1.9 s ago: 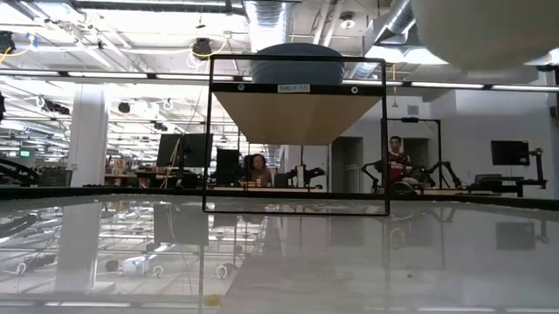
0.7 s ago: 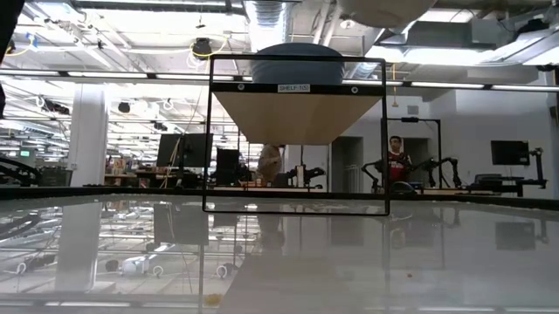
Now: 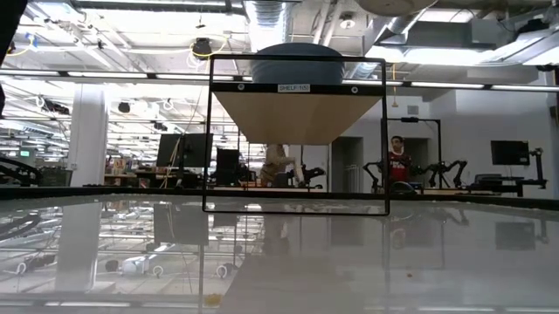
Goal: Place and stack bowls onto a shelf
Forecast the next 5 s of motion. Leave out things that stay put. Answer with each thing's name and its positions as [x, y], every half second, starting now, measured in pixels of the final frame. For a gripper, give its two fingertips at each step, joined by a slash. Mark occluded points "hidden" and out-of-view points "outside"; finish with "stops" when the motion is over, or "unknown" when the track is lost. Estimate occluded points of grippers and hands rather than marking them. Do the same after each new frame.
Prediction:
white bowl: [395, 2] [384, 3] hidden hidden [333, 4] [306, 15] [301, 33] stops
robot's left gripper: outside outside outside outside [286, 4]/[286, 4] [263, 28]/[263, 28] [257, 48]/[257, 48] [256, 47]/[256, 47] [254, 48]/[254, 48] [253, 49]/[253, 49] [253, 53]/[253, 53]
robot's right gripper: [393, 5]/[393, 6] [386, 9]/[386, 9] outside/[369, 2] outside outside outside outside stops

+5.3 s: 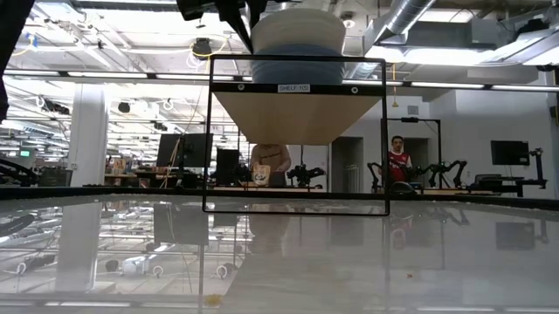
white bowl: [299, 38] [304, 52] [304, 52] [304, 52] [304, 53] [304, 57] stops
robot's left gripper: [254, 52]/[253, 53] [267, 49]/[257, 53] [258, 31]/[249, 35] [263, 4]/[263, 4] [269, 13]/[269, 13] [266, 36]/[266, 36] [264, 41]/[264, 41] [266, 6]/[266, 6] outside outside outside
robot's right gripper: outside outside outside outside outside outside outside outside [478, 56]/[498, 62] outside outside

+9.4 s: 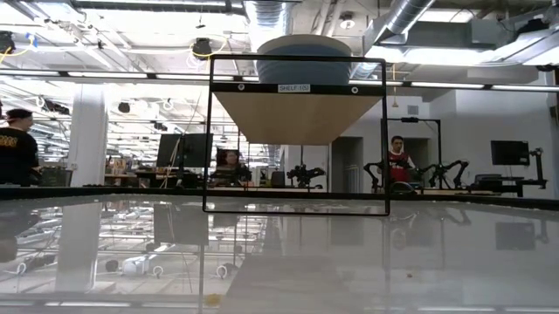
pink bowl: hidden hidden hidden hidden hidden hidden hidden hidden [281, 2] [287, 8] [297, 19]
robot's left gripper: outside outside outside outside outside outside outside outside outside outside [268, 19]/[268, 19]

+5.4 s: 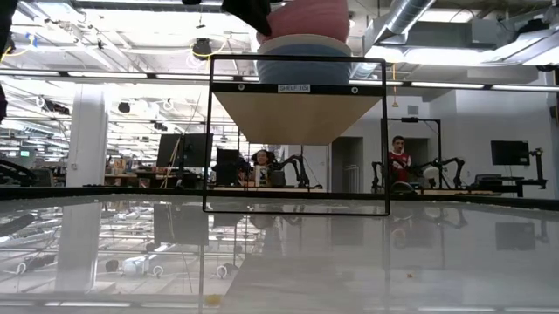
pink bowl: [305, 28] [304, 42] [303, 48] [303, 49] stops
robot's left gripper: [269, 34]/[269, 34] [270, 41]/[267, 42] [277, 19]/[266, 24] outside [288, 1]/[288, 1] [279, 32]/[279, 32] outside outside outside outside outside

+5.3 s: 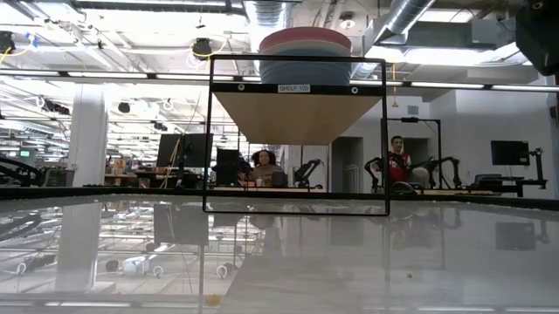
green bowl: hidden hidden hidden hidden hidden hidden hidden [407, 1] [407, 2] [336, 3] [320, 4]
robot's right gripper: outside outside outside outside outside outside outside outside/[399, 1] [399, 12]/[398, 12] [358, 4]/[358, 5] [349, 21]/[349, 21]

